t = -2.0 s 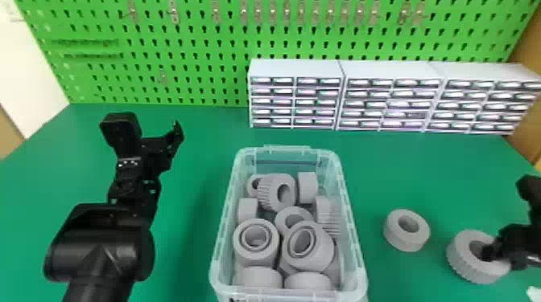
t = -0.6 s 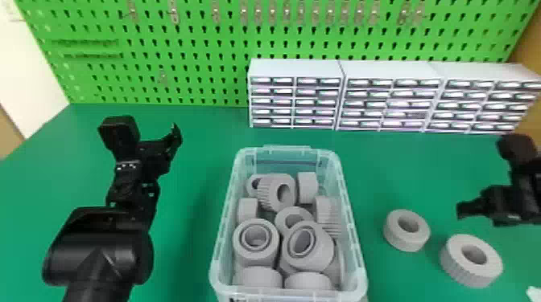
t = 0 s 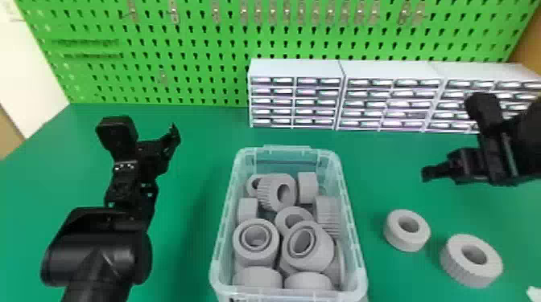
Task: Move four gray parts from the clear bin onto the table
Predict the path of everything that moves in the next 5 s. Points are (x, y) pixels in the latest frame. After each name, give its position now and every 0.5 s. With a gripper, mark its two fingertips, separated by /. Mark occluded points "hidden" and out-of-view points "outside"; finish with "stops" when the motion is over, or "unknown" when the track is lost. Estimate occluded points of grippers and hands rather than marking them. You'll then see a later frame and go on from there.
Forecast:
robot's left gripper: (138, 129)/(174, 126) (140, 126)/(176, 123) (139, 129)/(175, 126) (139, 128)/(176, 125) (141, 127)/(177, 124) (140, 126)/(177, 123) (139, 124)/(176, 121) (138, 119)/(174, 116) (140, 111)/(177, 110) (141, 107)/(178, 107) (143, 103)/(180, 103)
robot's right gripper: (425, 178)/(455, 180) (387, 160)/(414, 159) (367, 158)/(393, 156) (343, 159)/(368, 155) (325, 167)/(348, 161) (309, 176)/(331, 169) (295, 187)/(317, 178) (281, 210)/(303, 200) (271, 218)/(292, 208) (261, 227)/(280, 216) (260, 227)/(279, 215)

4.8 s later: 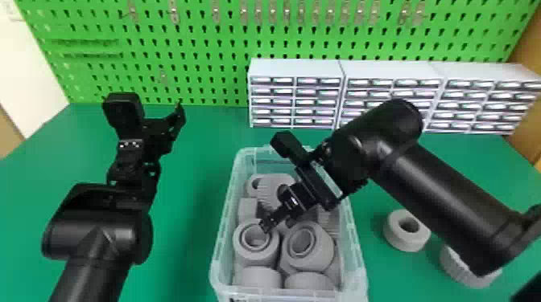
gray bearing with inner ring: (256, 243) (256, 243) (256, 243) (257, 242) (263, 238) (266, 230) (271, 210) (283, 192) (306, 183) (331, 178) (357, 176)
robot's left gripper: (142, 105)/(180, 105) (143, 100)/(181, 100) (143, 96)/(180, 96) (143, 94)/(181, 94) (142, 95)/(180, 95) (142, 100)/(179, 99) (142, 102)/(180, 102) (141, 106)/(178, 106) (139, 111)/(177, 110) (138, 114)/(176, 113) (139, 116)/(176, 115)
robot's right gripper: (262, 228)/(281, 217) (257, 229)/(276, 217) (257, 234)/(276, 221) (260, 235)/(275, 225) (266, 231)/(273, 226) (272, 221)/(279, 217) (275, 201)/(282, 197) (287, 184)/(295, 181) (312, 175)/(319, 173) (337, 170)/(345, 168) (363, 170)/(371, 168)

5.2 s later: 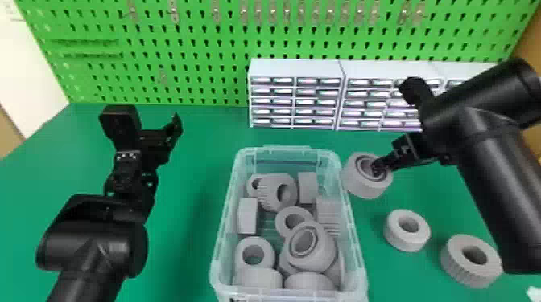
gray bearing with inner ring: (367, 175) (384, 187) (385, 205) (379, 226) (379, 238) (381, 244) (382, 245) (376, 247) stops
robot's right gripper: (374, 170)/(382, 169) (397, 181)/(406, 180) (392, 199)/(400, 197) (384, 220)/(392, 218) (382, 232)/(390, 229) (387, 237)/(395, 235) (387, 238)/(395, 236) (385, 237)/(399, 233) (382, 225)/(398, 221) (369, 190)/(387, 188) (347, 161)/(365, 160)

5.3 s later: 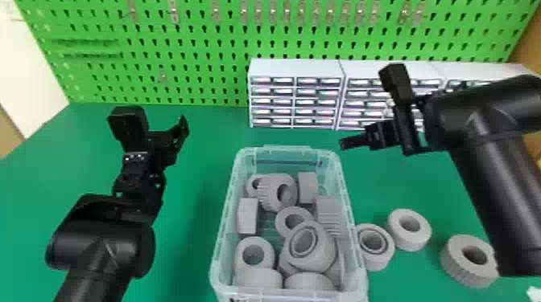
robot's right gripper: (341, 144)/(361, 139) (321, 126)/(342, 118) (300, 123)/(321, 114) (284, 126)/(306, 117) (273, 141)/(293, 132) (267, 159)/(288, 150) (264, 175)/(285, 166) (263, 181)/(284, 174) (263, 186)/(284, 182) (265, 189)/(286, 186) (264, 192)/(285, 191)

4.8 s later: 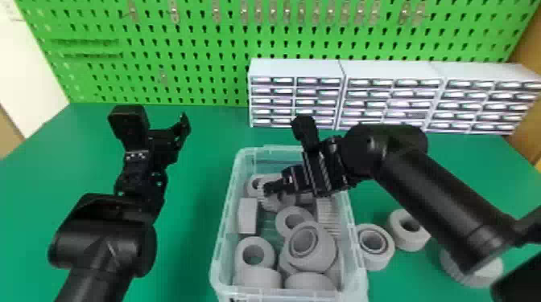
gray toothed gear: (277, 192) (277, 192) (277, 192) (277, 192) (277, 192) (277, 191) (278, 184) (278, 177) (277, 170) (283, 160) (298, 148)
robot's left gripper: (148, 116)/(184, 114) (148, 115)/(185, 113) (149, 115)/(185, 113) (149, 116)/(186, 114) (149, 114)/(185, 113) (147, 114)/(184, 112) (145, 116)/(182, 114) (143, 116)/(180, 114) (140, 118)/(177, 116) (136, 121)/(173, 119) (135, 122)/(172, 120)
robot's right gripper: (265, 191)/(285, 189) (265, 193)/(285, 192) (266, 194)/(286, 193) (265, 193)/(285, 192) (265, 193)/(278, 192) (266, 193)/(273, 192) (268, 187)/(276, 185) (268, 180)/(276, 178) (266, 175)/(274, 173) (271, 166)/(278, 163) (288, 151)/(296, 149)

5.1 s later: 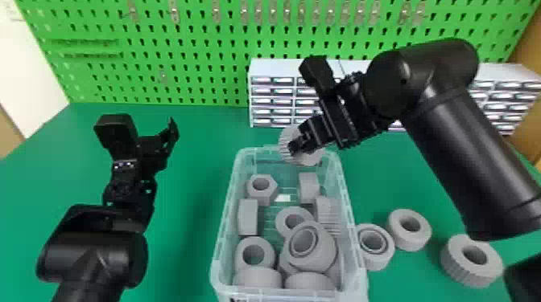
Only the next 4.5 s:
gray toothed gear: (302, 145) (326, 138) (352, 138) (375, 140) (399, 151) (431, 172) (439, 188) (447, 204) (446, 207) (448, 209)
robot's right gripper: (292, 149)/(300, 146) (314, 141)/(322, 139) (339, 138)/(348, 137) (362, 141)/(371, 141) (385, 152)/(394, 152) (416, 171)/(426, 172) (424, 189)/(434, 191) (432, 199)/(442, 201) (430, 203)/(440, 205) (432, 204)/(442, 206)

